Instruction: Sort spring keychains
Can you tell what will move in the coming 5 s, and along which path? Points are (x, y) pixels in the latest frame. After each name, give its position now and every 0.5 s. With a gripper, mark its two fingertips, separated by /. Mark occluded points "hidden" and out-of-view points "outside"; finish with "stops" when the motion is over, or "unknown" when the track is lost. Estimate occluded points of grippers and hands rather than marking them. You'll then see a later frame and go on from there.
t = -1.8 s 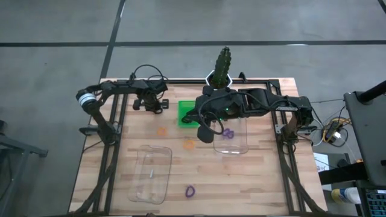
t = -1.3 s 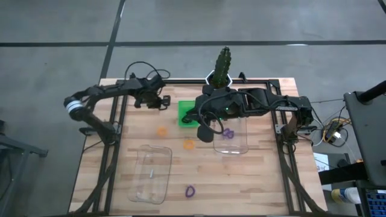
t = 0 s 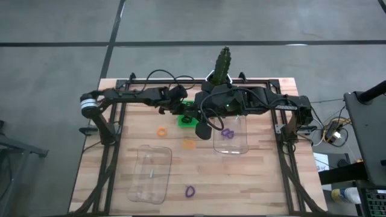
robot's left gripper: (186, 112)/(187, 112) (182, 114)/(184, 114) (169, 111)/(172, 112) (169, 115)/(171, 116) (186, 123)/(188, 126) (191, 139)/(192, 142) (192, 148)/(193, 151) (193, 151)/(193, 154) (191, 143)/(192, 146) (190, 145)/(191, 148) (190, 147)/(190, 150)
robot's right gripper: (184, 112)/(184, 110) (185, 113)/(186, 111) (187, 114)/(187, 112) (190, 116)/(190, 114) (193, 116)/(194, 114) stops

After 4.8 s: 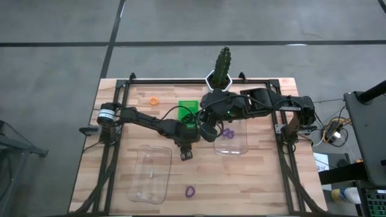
orange spring keychain: hidden hidden hidden (200, 135) hidden hidden (145, 176) stops
robot's left gripper: (190, 146)/(190, 150) (190, 148)/(190, 149) (194, 146)/(194, 146) (200, 138)/(200, 138) (165, 150)/(165, 150) (150, 167)/(150, 167) (147, 167)/(150, 174) (154, 150)/(157, 157) (157, 119)/(162, 124) (157, 122)/(162, 127) (157, 125)/(162, 130)

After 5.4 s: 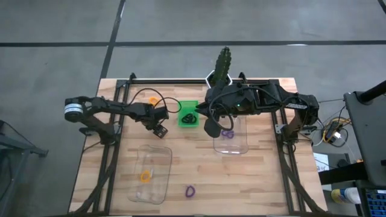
orange spring keychain: (162, 131) (162, 130) (160, 124) (155, 147) (150, 171) stops
robot's left gripper: (156, 127)/(161, 131) (158, 127)/(159, 128) (159, 121)/(159, 121) (156, 140)/(156, 141) (150, 170)/(150, 170) (148, 170)/(150, 176) (152, 162)/(153, 167) (158, 150)/(158, 150) (160, 120)/(160, 120) (156, 102)/(158, 104) (156, 101)/(161, 106)

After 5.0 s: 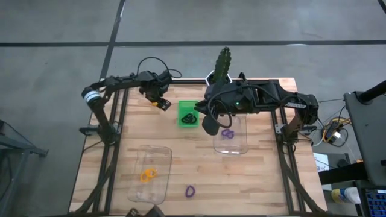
orange spring keychain: (154, 101) (154, 101) (152, 101) (149, 101) hidden hidden hidden hidden (159, 172) stops
robot's left gripper: (156, 101)/(161, 106) (156, 99)/(161, 104) (158, 103)/(160, 104) (153, 103)/(154, 103) (152, 105)/(153, 105) (152, 134)/(152, 135) (153, 160)/(153, 161) (151, 169)/(151, 170) (154, 169)/(155, 172) (154, 160)/(155, 165) (155, 137)/(158, 141)
robot's right gripper: (195, 108)/(196, 106) (195, 109)/(196, 107) (195, 109)/(196, 107) (195, 109)/(195, 107) (195, 109)/(195, 107) (195, 109)/(195, 107) (194, 109)/(195, 107) (194, 109)/(195, 107) (194, 109)/(195, 107) (195, 117)/(196, 115) (190, 137)/(191, 133)

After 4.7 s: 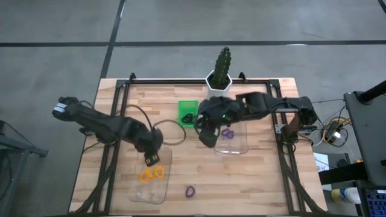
purple spring keychain: (190, 192) (190, 192) (190, 192) (190, 192) hidden hidden hidden hidden hidden hidden (234, 128)
robot's left gripper: (155, 151)/(156, 156) (155, 126)/(158, 130) (155, 119)/(157, 123) (155, 119)/(157, 123) (155, 119)/(157, 123) (155, 119)/(157, 123) (155, 119)/(157, 123) (155, 119)/(158, 123) (155, 119)/(158, 123) (155, 119)/(158, 123) (158, 120)/(160, 123)
robot's right gripper: (195, 125)/(196, 123) (190, 146)/(192, 139) (193, 174)/(194, 165) (193, 188)/(194, 179) (191, 192)/(192, 183) (192, 184)/(192, 182) (195, 169)/(195, 169) (210, 137)/(210, 137) (227, 123)/(227, 123) (235, 127)/(235, 127) (226, 133)/(229, 129)

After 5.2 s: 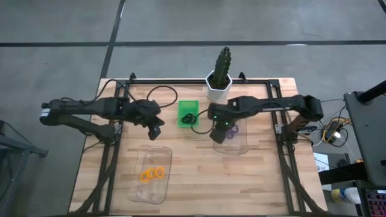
robot's left gripper: (164, 122)/(164, 123) (167, 119)/(167, 119) (138, 114)/(138, 114) (141, 125)/(141, 125) (147, 133)/(147, 133) (149, 134)/(149, 134) stops
robot's right gripper: (219, 132)/(219, 131) (208, 110)/(208, 110) (237, 107)/(237, 107) (239, 125)/(239, 125) (244, 130)/(244, 130) (242, 135)/(242, 135) stops

